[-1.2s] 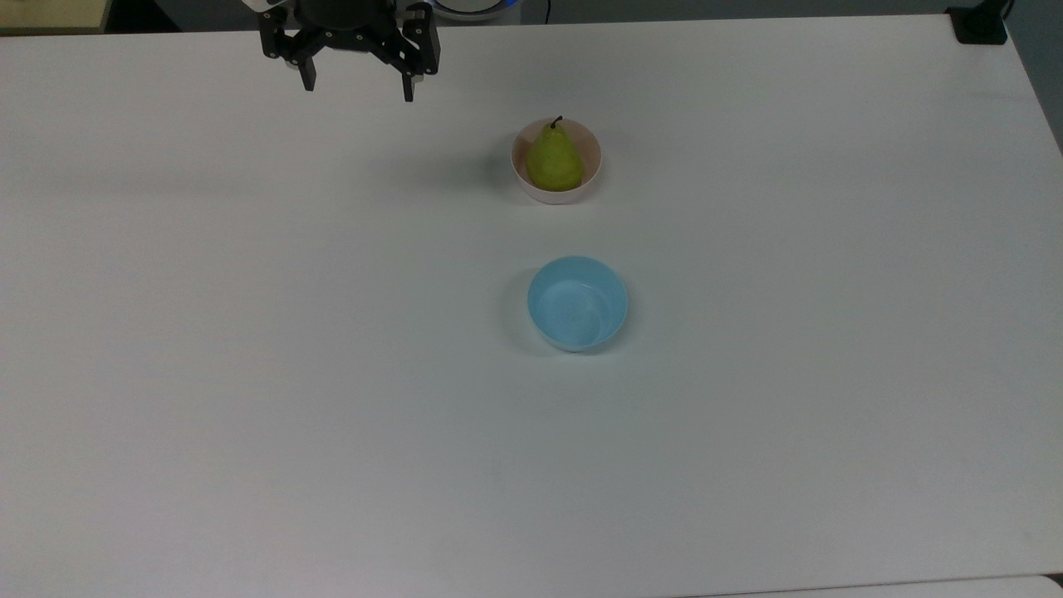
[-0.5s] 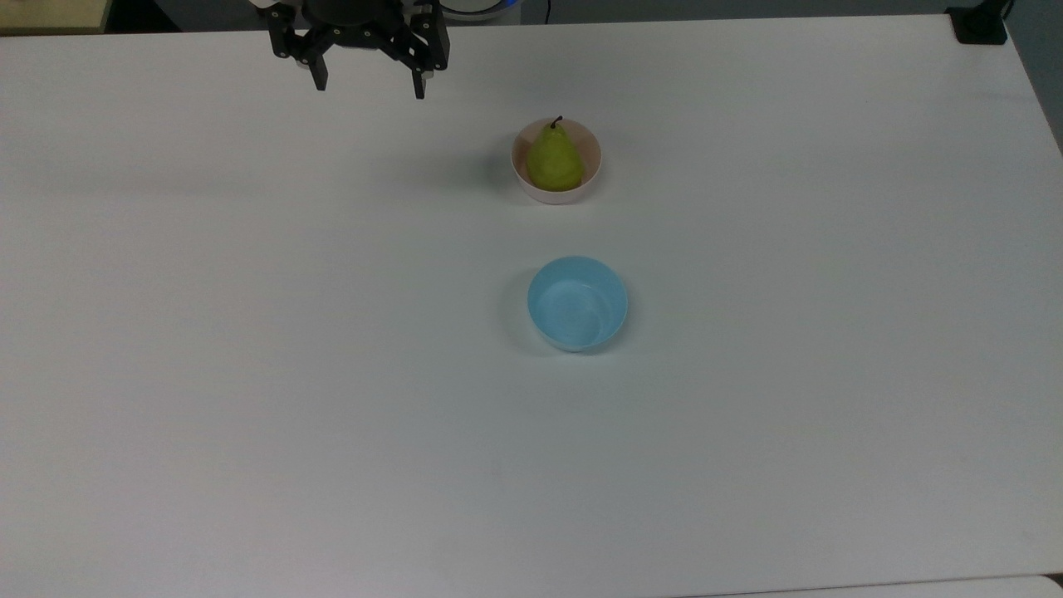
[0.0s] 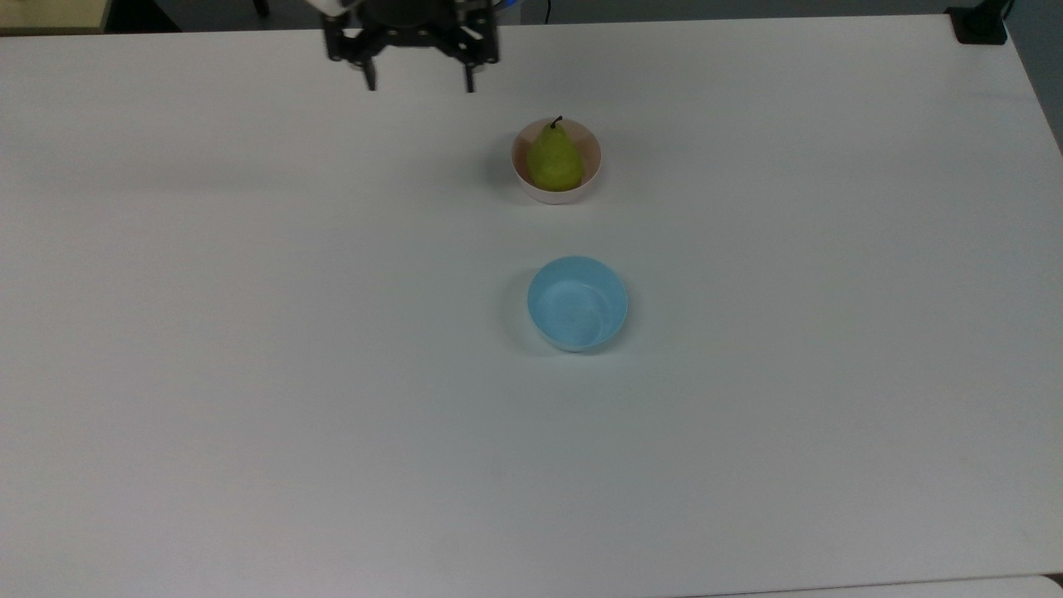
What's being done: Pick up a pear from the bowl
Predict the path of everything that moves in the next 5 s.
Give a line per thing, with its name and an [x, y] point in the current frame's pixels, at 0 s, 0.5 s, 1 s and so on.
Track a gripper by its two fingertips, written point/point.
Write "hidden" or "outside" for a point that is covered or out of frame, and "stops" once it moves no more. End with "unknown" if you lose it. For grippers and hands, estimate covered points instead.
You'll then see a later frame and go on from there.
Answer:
green pear: [555, 158] [555, 158] [555, 158] [555, 158] [556, 157] [557, 149] [499, 144] [422, 180] [394, 217] [395, 238] [395, 238]
black two-finger gripper: [372, 90]/[470, 91] [463, 113]/[554, 104] [529, 141]/[611, 124] [529, 164]/[599, 144] [539, 163]/[584, 147] [539, 155]/[581, 140] [478, 147]/[525, 135] [398, 179]/[448, 175] [367, 210]/[422, 212] [363, 221]/[428, 225] [319, 108]/[417, 118]

